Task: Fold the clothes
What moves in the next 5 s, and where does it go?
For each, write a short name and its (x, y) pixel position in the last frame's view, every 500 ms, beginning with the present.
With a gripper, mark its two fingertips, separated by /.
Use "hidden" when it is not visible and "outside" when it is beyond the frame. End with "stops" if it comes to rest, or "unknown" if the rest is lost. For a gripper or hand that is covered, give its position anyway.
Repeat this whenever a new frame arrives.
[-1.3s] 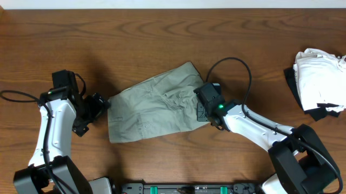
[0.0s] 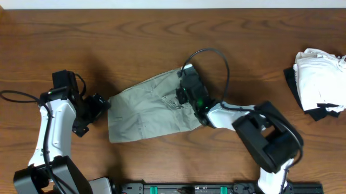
robot's left gripper: (89, 128)/(107, 109) (89, 128)/(107, 109) (89, 128)/(107, 109) (89, 128)/(107, 109) (89, 129)/(108, 110) (89, 129)/(108, 110) (89, 129)/(108, 110) (98, 132)/(116, 114) (111, 131)/(128, 116) stops
robot's right gripper: (181, 82)/(182, 82) (171, 75)/(175, 74) (177, 78)/(181, 77) (182, 81)/(185, 80) (200, 81)/(203, 81) (208, 98)/(215, 99) (201, 79)/(229, 82) (200, 109)/(225, 101) (199, 114)/(223, 105) stops

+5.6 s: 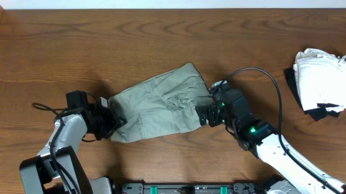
gray-green shorts: (161, 106) (163, 105) (166, 104) (168, 103) (167, 103) (167, 103) (169, 102) (175, 101) (161, 99) (151, 96) (173, 90)
robot's left gripper: (121, 127)/(126, 122) (123, 122)/(124, 122) (139, 110)/(141, 110) (125, 113)/(147, 105) (112, 115)/(132, 102) (114, 120)/(134, 108) (128, 112)/(139, 105) (138, 110)/(139, 110) (108, 110)/(108, 110) (112, 96)/(112, 96) (136, 89)/(137, 89)
robot's right gripper: (196, 107)/(219, 100) (202, 107)/(226, 102) (203, 108)/(227, 104) (204, 109)/(227, 105) (204, 107)/(228, 103) (204, 107)/(228, 103) (203, 102)/(227, 98) (211, 93)/(235, 92) (213, 90)/(236, 90) (207, 89)/(230, 87) (210, 86)/(234, 85)

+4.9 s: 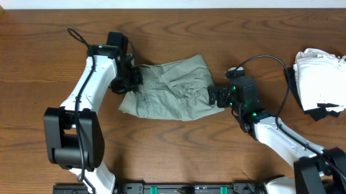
gray-green shorts: (173, 91) (172, 88) (180, 90) (186, 89) stops
robot's left gripper: (136, 90)/(137, 89) (138, 82)/(138, 82) (162, 83)/(162, 83) (178, 76)/(178, 76) (186, 81)/(190, 81) (196, 86)/(206, 85) (203, 90)/(214, 90) (136, 75)/(166, 71) (125, 83)/(149, 74) (141, 89)/(158, 81) (167, 89)/(167, 89)
robot's right gripper: (209, 87)/(232, 86) (213, 88)/(237, 88) (206, 93)/(229, 92) (201, 97)/(224, 97) (202, 96)/(224, 97) stops

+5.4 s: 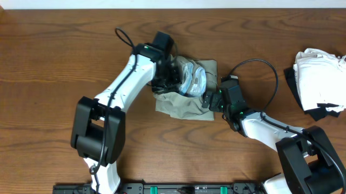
gray-green shorts: (187, 89) (187, 89) (187, 89) (187, 89) (187, 89) (187, 89) (188, 89) (189, 88) (194, 89) (200, 90) (206, 91)
robot's left gripper: (178, 91)/(178, 91) (195, 93)/(196, 93) (182, 85)/(197, 84) (97, 93)/(125, 77) (82, 115)/(107, 94) (84, 119)/(108, 98) stops
robot's right gripper: (204, 94)/(226, 98) (204, 94)/(226, 98) (207, 94)/(229, 99) (209, 87)/(235, 83) (169, 112)/(184, 92) (162, 107)/(174, 90) (176, 95)/(179, 92) (191, 94)/(191, 94) (201, 98)/(201, 98) (221, 103)/(221, 103) (233, 97)/(234, 97)

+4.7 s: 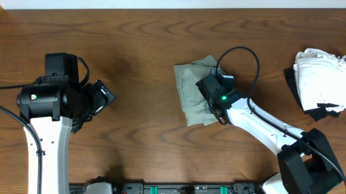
gray-green shorts: (202, 91) (209, 91) (210, 91) (214, 89) (218, 86) (221, 86) (221, 86) (222, 85) (224, 84) (226, 82) (229, 80)
robot's right gripper: (221, 103)/(221, 103) (244, 84)/(246, 85) (207, 80)/(209, 80) (189, 89)/(190, 89) (211, 68)/(213, 68) (230, 59)/(233, 60) (228, 73)/(231, 73) (197, 94)/(200, 94) (209, 100)/(211, 100) (212, 93)/(212, 93) (223, 94)/(225, 94)

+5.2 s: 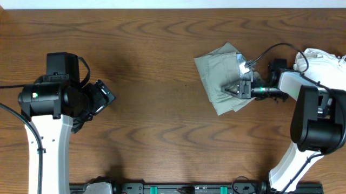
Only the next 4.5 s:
robot's left gripper: (85, 119)/(109, 98) (85, 118)/(109, 98) (90, 123)/(113, 104) stops
robot's right gripper: (222, 88)/(222, 88) (220, 47)/(222, 44) (215, 62)/(217, 64) (227, 51)/(230, 53) (229, 74)/(232, 76) (228, 89)/(231, 91) (239, 69)/(245, 70) (257, 69)/(267, 72) (268, 69)/(278, 73) (271, 78)/(271, 78)

